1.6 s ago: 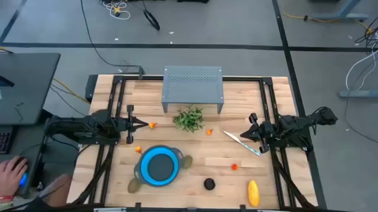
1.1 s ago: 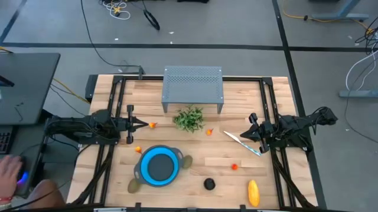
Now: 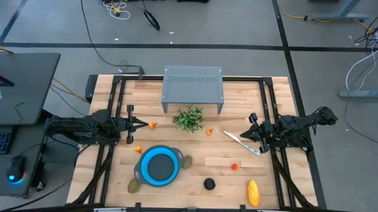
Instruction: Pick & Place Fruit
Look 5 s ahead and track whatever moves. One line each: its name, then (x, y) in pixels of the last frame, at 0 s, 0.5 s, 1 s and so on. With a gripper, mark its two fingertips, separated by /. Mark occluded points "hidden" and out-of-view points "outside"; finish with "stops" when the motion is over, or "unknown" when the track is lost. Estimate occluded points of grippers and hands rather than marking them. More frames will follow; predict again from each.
robot's left gripper: (149, 124)/(149, 125) (149, 124)/(149, 125) (149, 124)/(149, 125) (149, 124)/(149, 125) (149, 124)/(149, 125) (146, 126)/(146, 127) (142, 122)/(141, 122) (152, 121)/(152, 123) (158, 131)/(158, 139) (156, 140)/(159, 148) (151, 141)/(155, 150)
robot's right gripper: (240, 136)/(240, 136) (240, 136)/(240, 136) (240, 136)/(240, 136) (240, 136)/(240, 136) (240, 136)/(240, 136) (241, 135)/(241, 135) (241, 131)/(240, 130) (237, 124)/(237, 123) (233, 125)/(233, 125) stops

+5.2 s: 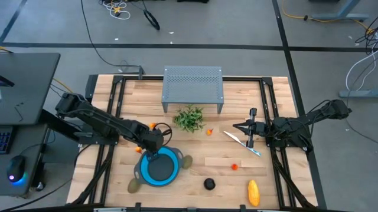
blue and gray collapsible colander: (159, 166) (160, 164) (164, 151) (171, 131) (177, 111) (183, 95) (188, 84) (185, 77) stops
robot's left gripper: (152, 143)/(156, 152) (151, 146)/(153, 150) (153, 152)/(154, 152) (158, 143)/(158, 144) (167, 106)/(167, 106) (171, 82)/(171, 82) (173, 78)/(173, 78) (169, 74)/(170, 75) (169, 74)/(171, 75) (165, 70)/(169, 72) (178, 79)/(179, 85)

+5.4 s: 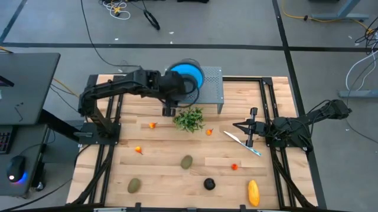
robot's left gripper: (181, 92)/(180, 100) (188, 86)/(192, 95) (189, 81)/(194, 92) (191, 81)/(194, 92) (191, 84)/(195, 95) (189, 86)/(193, 97) (189, 87)/(192, 94) (188, 91)/(188, 92) (185, 91)/(185, 92) stops

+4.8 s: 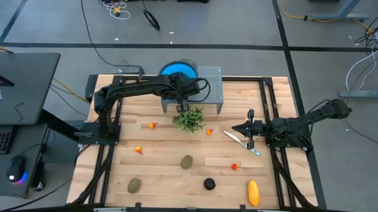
robot's left gripper: (183, 91)/(184, 92) (183, 89)/(184, 93) (183, 85)/(186, 95) (175, 78)/(179, 89) (168, 103)/(172, 114) (157, 116)/(161, 124) (150, 117)/(157, 124) stops

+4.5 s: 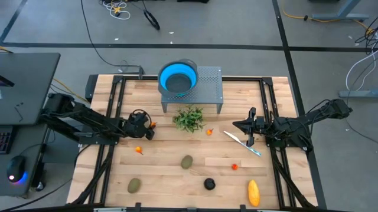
small orange-red pear: (152, 125) (153, 125) (153, 124) (169, 117) (174, 90) (179, 87) (181, 90) stops
robot's left gripper: (149, 120)/(155, 126) (149, 120)/(155, 125) (151, 122)/(154, 125) (172, 115)/(175, 119) (178, 85)/(181, 89) (173, 74)/(179, 80) (175, 84)/(180, 92) (162, 115)/(166, 124) (144, 133)/(147, 142) (134, 140)/(141, 145) (133, 146)/(141, 151)

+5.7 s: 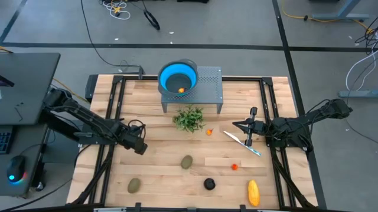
small yellow-orange pear: hidden hidden hidden hidden (164, 117) (171, 92) (175, 77) hidden hidden hidden (172, 87)
robot's left gripper: (133, 146)/(142, 150) (133, 148)/(141, 152) (134, 148)/(139, 151) (146, 145)/(150, 148) (170, 107)/(173, 112) (174, 77)/(178, 81) (175, 75)/(179, 80) (174, 74)/(180, 82) (179, 103)/(182, 113) (171, 126)/(174, 135) (165, 126)/(169, 135)
robot's right gripper: (232, 123)/(232, 123) (232, 123)/(232, 123) (232, 123)/(232, 123) (232, 123)/(232, 123) (233, 122)/(233, 122) (233, 122)/(233, 121) (233, 122)/(233, 121) (233, 122)/(233, 121) (232, 122)/(232, 122) (231, 126)/(231, 125) (222, 132)/(222, 131)

